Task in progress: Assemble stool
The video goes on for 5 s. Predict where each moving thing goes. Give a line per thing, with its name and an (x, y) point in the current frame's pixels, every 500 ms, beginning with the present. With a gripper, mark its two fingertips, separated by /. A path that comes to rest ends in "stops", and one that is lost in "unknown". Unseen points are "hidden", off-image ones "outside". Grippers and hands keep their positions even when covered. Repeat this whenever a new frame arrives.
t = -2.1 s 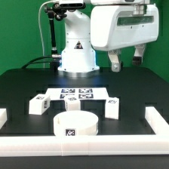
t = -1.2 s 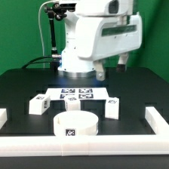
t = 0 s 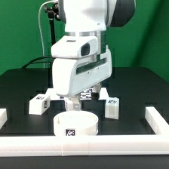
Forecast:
round white stool seat: (76, 124) (76, 124) (76, 124) (75, 124) (74, 124) (85, 125) (105, 126) (127, 128) (133, 128) stops
gripper: (81, 107)/(95, 99) (78, 111)/(92, 102) (78, 120)/(90, 110) (77, 123)/(87, 113) (82, 118)/(82, 118) (82, 118)/(82, 118) (107, 120)/(107, 119) (131, 122)/(131, 122) (137, 122)/(137, 122) (135, 125)/(139, 115) (121, 107)/(128, 99)

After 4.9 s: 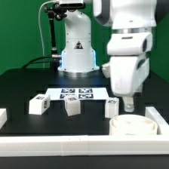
gripper: (129, 109)/(135, 100) (109, 104)/(120, 97) (102, 103)/(121, 98) (100, 103)/(125, 99) (98, 103)/(125, 102) (99, 106)/(125, 106) (100, 105)/(126, 105) (95, 107)/(120, 108) (95, 105)/(120, 106) (97, 106)/(123, 106) (99, 110)/(124, 111)

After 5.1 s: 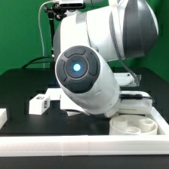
white tagged stool leg: (112, 108) (112, 108) (114, 106) (118, 90) (120, 90) (127, 86) (137, 88) (146, 93) (148, 93) (145, 94) (140, 100)
gripper: (99, 111)/(124, 112) (104, 112)/(121, 113) (108, 110)/(121, 110) (111, 93)/(125, 92) (113, 97)/(128, 96) (118, 87)/(134, 86) (127, 87)/(144, 84) (136, 87)/(154, 84) (141, 85)/(159, 83) (138, 86)/(155, 85) (134, 90)/(151, 89)

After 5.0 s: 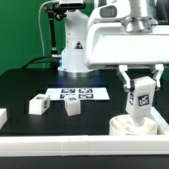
round white stool seat: (133, 128) (133, 128) (133, 128) (133, 128) (133, 128) (132, 128) (131, 128) (131, 128) (130, 128) (128, 128) (128, 128)
white tagged stool leg: (140, 100) (141, 102) (136, 103) (136, 105) (137, 108) (136, 108) (134, 109) (133, 112) (132, 114) (129, 114) (128, 115)
gripper: (134, 90)/(151, 89) (135, 92)/(151, 91) (130, 92)/(146, 92) (134, 95)/(149, 96) (132, 97)/(148, 97) (132, 97)/(147, 98) (130, 98)/(145, 98) (128, 101)/(143, 101) (127, 103)/(142, 103) (122, 104)/(137, 104) (115, 101)/(144, 103)

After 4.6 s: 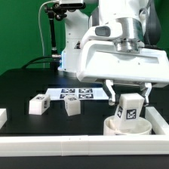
gripper: (120, 104)/(139, 105) (115, 98)/(145, 100) (113, 86)/(144, 88) (115, 93)/(145, 92) (119, 93)/(148, 90) (117, 95)/(145, 91) (117, 98)/(138, 91) (123, 102)/(130, 92) (130, 108)/(123, 96) (135, 111)/(121, 98) (128, 108)/(122, 101)

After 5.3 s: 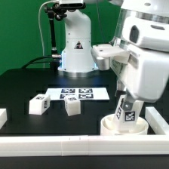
round white stool seat: (124, 127) (121, 128) (119, 128) (118, 128) (118, 128) (118, 128) (118, 128) (123, 126) (133, 126) (133, 126) (134, 127)
white tagged stool leg: (127, 116) (122, 116) (121, 117) (120, 117) (119, 117) (117, 118) (114, 118) (118, 116) (122, 115) stops
gripper: (125, 108)/(120, 101) (116, 107)/(119, 101) (112, 106)/(121, 102) (109, 105)/(124, 102) (110, 103)/(127, 104) (111, 103)/(129, 106) (111, 104)/(126, 109) (118, 102)/(129, 109) (125, 102)/(131, 109) (133, 101)/(132, 109) (133, 101)/(131, 109)

